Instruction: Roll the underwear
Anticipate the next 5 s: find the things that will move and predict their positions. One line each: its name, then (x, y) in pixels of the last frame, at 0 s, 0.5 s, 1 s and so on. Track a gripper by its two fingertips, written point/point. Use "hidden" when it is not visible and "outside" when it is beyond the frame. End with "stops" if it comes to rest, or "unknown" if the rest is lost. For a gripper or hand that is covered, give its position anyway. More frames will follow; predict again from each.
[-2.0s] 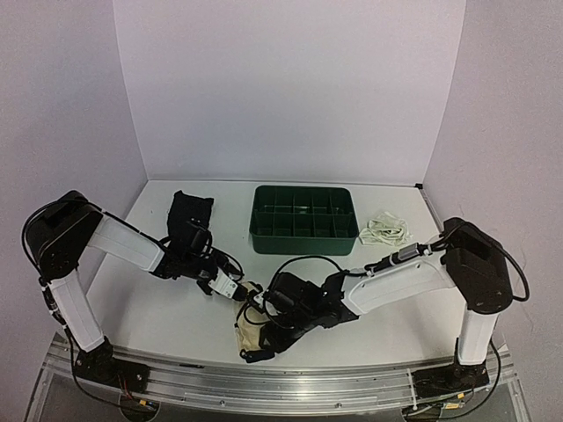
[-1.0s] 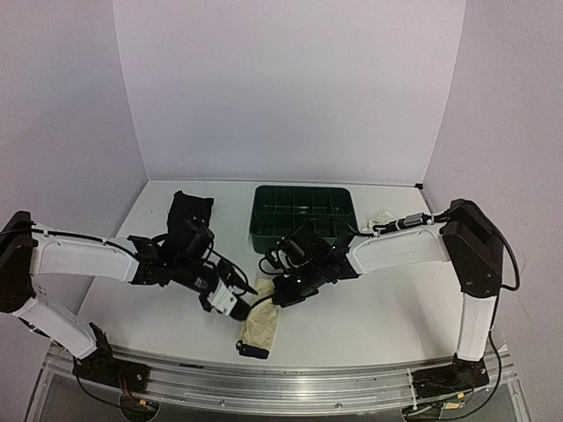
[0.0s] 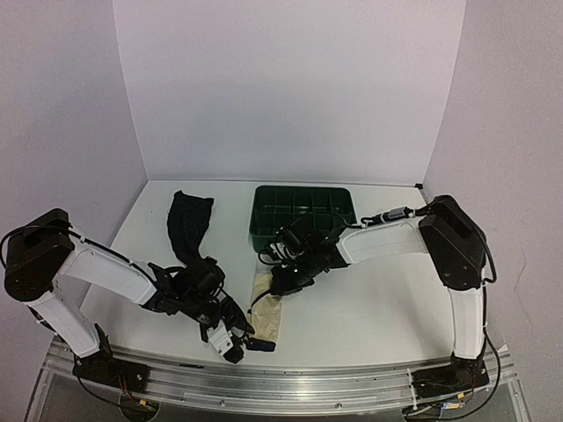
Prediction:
robot's left gripper: (253, 331)/(242, 342) (254, 330)/(242, 342) (251, 330)/(239, 343) (245, 326)/(231, 348) (249, 326)/(237, 349) (249, 332)/(248, 334) (253, 330)/(252, 332) (258, 331)/(258, 332) (258, 334)/(258, 334) (259, 333)/(259, 334) (237, 307)/(224, 330)
robot's right gripper: (271, 292)/(273, 292) (264, 351)/(270, 323) (265, 351)/(265, 337) (259, 343)/(259, 343) (250, 341)/(251, 340) (251, 338)/(253, 338) (261, 342)/(270, 321) (259, 350)/(261, 324) (264, 346)/(265, 331) (265, 336)/(266, 335) (264, 343)/(265, 342)

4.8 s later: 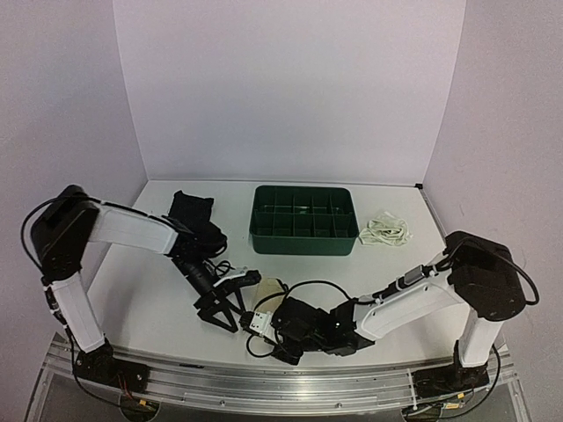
beige underwear with dark trim: (267, 309) (264, 313) (265, 313) (266, 313) (262, 322) stops
robot's left gripper: (245, 314)/(237, 330) (241, 328)/(224, 355) (253, 320)/(245, 334) (252, 328)/(251, 329) (252, 338)/(251, 339) (258, 339)/(258, 340) (261, 339)/(260, 340) (247, 313)/(241, 329) (256, 324)/(242, 350) (262, 321)/(254, 339) (258, 329)/(257, 331)
robot's right gripper: (267, 341)/(267, 340) (256, 339)/(256, 339) (255, 340)/(256, 340) (255, 339)/(259, 337) (286, 337)/(295, 317) (264, 349)/(269, 325) (265, 347)/(266, 339) (269, 346)/(271, 343) (268, 342)/(269, 340) (263, 341)/(264, 340) (261, 340)/(267, 332)

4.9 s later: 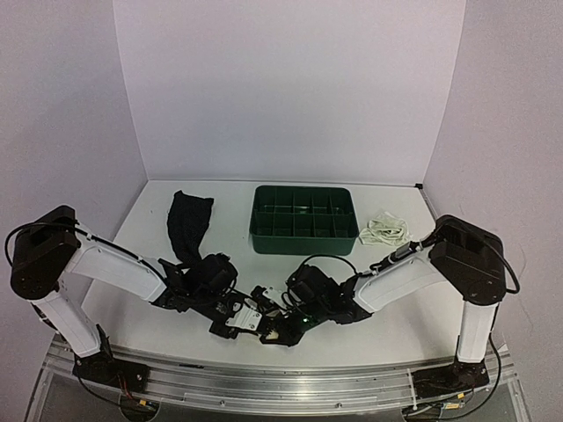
beige underwear with dark trim: (265, 322) (253, 316) (251, 317) (248, 317) (243, 317) (242, 317) (242, 318) (243, 322) stops
robot's left gripper: (258, 329)/(257, 331) (250, 322)/(249, 324) (247, 324)/(247, 326) (246, 325)/(246, 327) (246, 267)/(246, 291) (245, 294)/(246, 299) (256, 301)/(256, 302) (265, 296)/(266, 304) (254, 240)/(259, 257) (221, 279)/(212, 309) (240, 321)/(225, 342)
robot's right gripper: (262, 341)/(264, 338) (275, 327)/(283, 309) (259, 338)/(260, 317) (257, 330)/(257, 328) (258, 331)/(258, 328) (257, 330)/(257, 328) (248, 334)/(248, 331) (250, 339)/(251, 337) (247, 341)/(248, 339) (246, 337)/(247, 336) (247, 336)/(248, 335)

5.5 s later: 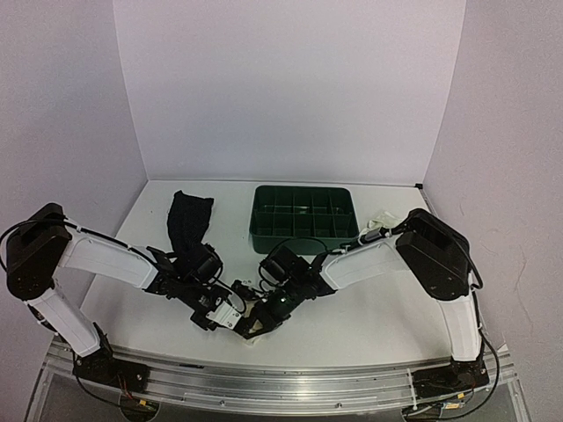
robot's left gripper: (238, 323)/(236, 327) (237, 328)/(236, 331) (242, 323)/(242, 325) (243, 323)/(242, 325) (224, 293)/(213, 321) (237, 309)/(226, 333) (235, 316)/(234, 319) (239, 313)/(238, 316) (241, 313)/(240, 315) (237, 303)/(232, 319) (238, 299)/(229, 323)
robot's right gripper: (247, 335)/(248, 334) (265, 321)/(276, 309) (252, 338)/(257, 317) (249, 325)/(250, 321) (248, 330)/(249, 328) (242, 325)/(243, 325) (242, 322)/(250, 320) (255, 327)/(266, 301) (249, 325)/(252, 303) (251, 318)/(252, 316) (248, 319)/(249, 318)

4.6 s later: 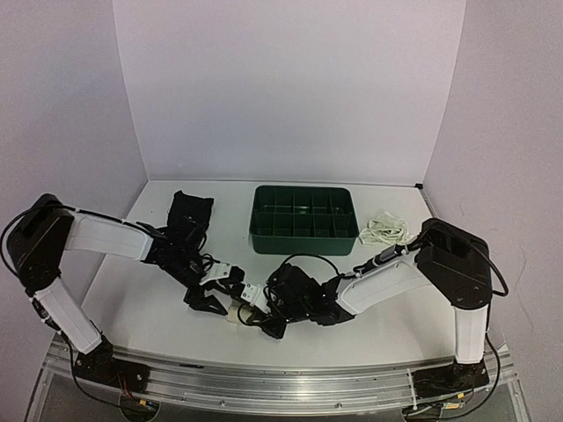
beige underwear with dark trim: (247, 316) (248, 316) (251, 316) (253, 320) (256, 316) (262, 312) (268, 307) (294, 282) (319, 256) (343, 233) (343, 232)
robot's left gripper: (231, 294)/(226, 314) (240, 301)/(230, 324) (238, 308)/(236, 312) (245, 314)/(244, 317) (245, 317)/(244, 320) (245, 316)/(243, 321) (232, 248)/(230, 267) (226, 223)/(232, 242) (221, 228)/(228, 247) stops
robot's right gripper: (250, 320)/(251, 318) (247, 319)/(248, 318) (247, 322)/(256, 314) (260, 334)/(266, 309) (253, 325)/(258, 301) (254, 321)/(256, 315) (275, 305)/(279, 301) (317, 214)/(323, 212) (343, 214)/(348, 212) (338, 229)/(343, 227) (337, 231)/(344, 230)

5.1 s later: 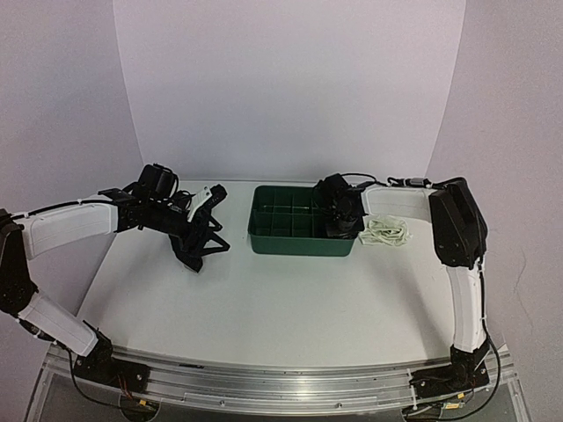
pale green underwear: (384, 229) (384, 229) (384, 229) (384, 229) (384, 229) (384, 229) (385, 230) (386, 225) (366, 192) (277, 181) (231, 286)
robot's left gripper: (220, 228)/(228, 247) (221, 228)/(228, 247) (221, 228)/(228, 247) (220, 233)/(227, 252) (220, 232)/(227, 251) (220, 231)/(227, 251) (219, 231)/(227, 251) (220, 232)/(227, 252) (219, 227)/(228, 247) (192, 193)/(208, 209) (189, 190)/(204, 206)
robot's right gripper: (336, 232)/(346, 230) (335, 224)/(351, 220) (341, 214)/(343, 213) (339, 230)/(341, 230) (360, 180)/(379, 180) (367, 240)/(379, 242) (360, 236)/(373, 238) (371, 242)/(371, 242) (385, 134)/(386, 135) (261, 126)/(261, 126) (233, 237)/(234, 237)

